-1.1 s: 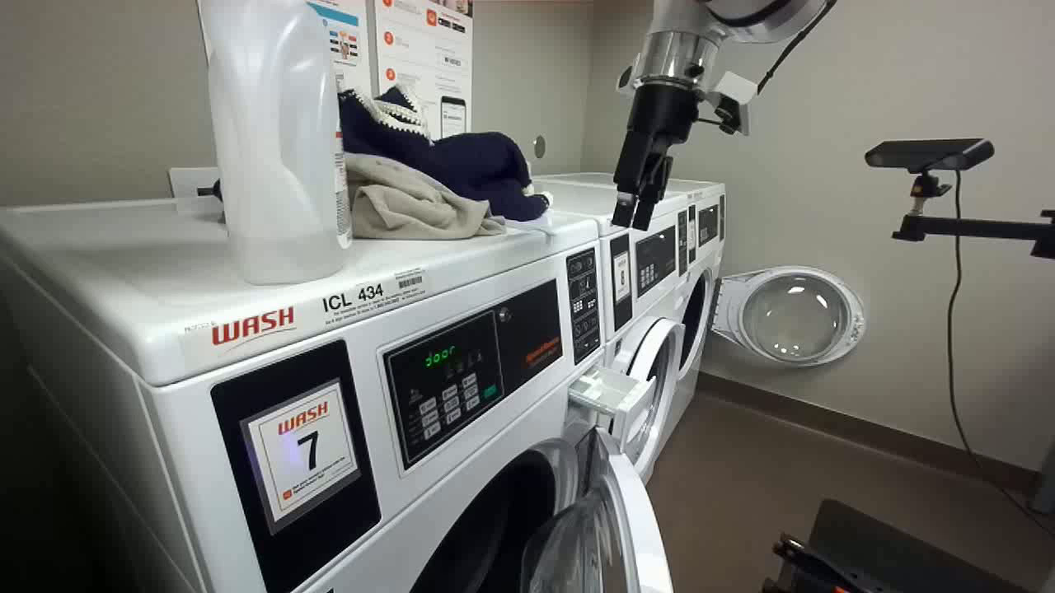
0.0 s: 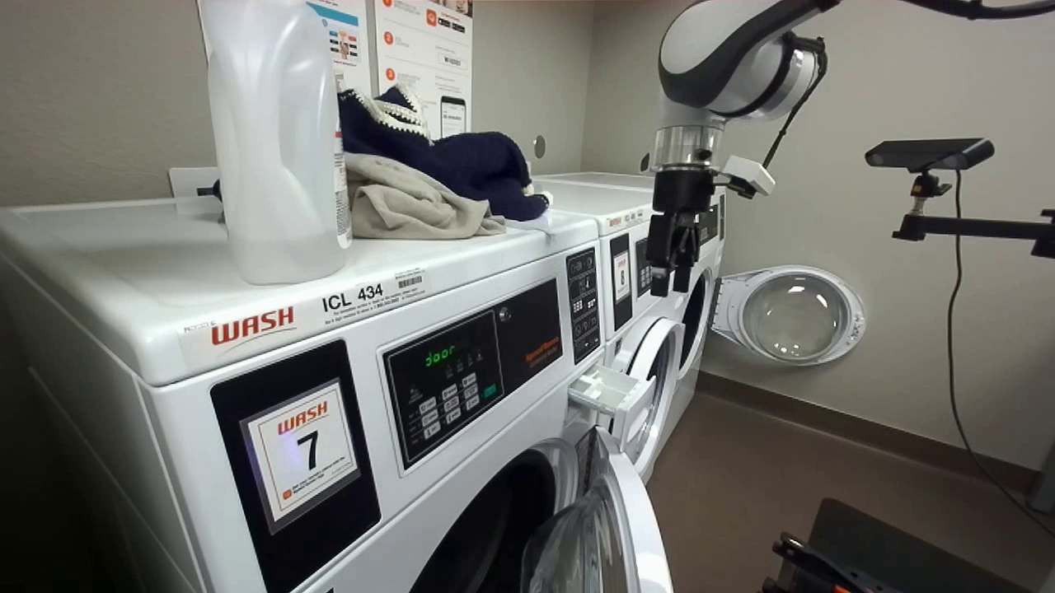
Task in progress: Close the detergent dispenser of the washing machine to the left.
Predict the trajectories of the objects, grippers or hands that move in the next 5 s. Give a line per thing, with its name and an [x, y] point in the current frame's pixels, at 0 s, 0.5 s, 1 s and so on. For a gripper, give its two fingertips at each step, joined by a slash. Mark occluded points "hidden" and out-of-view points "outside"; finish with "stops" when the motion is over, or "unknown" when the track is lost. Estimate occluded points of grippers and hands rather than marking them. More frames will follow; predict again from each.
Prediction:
white detergent dispenser drawer: [612, 397] [612, 397] [612, 397] [611, 397] [608, 397] [604, 397] [592, 396] [586, 395] stops
gripper: [677, 291]/[658, 296] [683, 338]/[662, 347] [693, 374]/[673, 386] [693, 400]/[677, 415] [680, 419]/[665, 437] [652, 423]/[635, 443] [631, 422]/[613, 443] [622, 417]/[604, 437] [602, 399]/[582, 419] [591, 390]/[571, 414] [599, 382]/[579, 401]

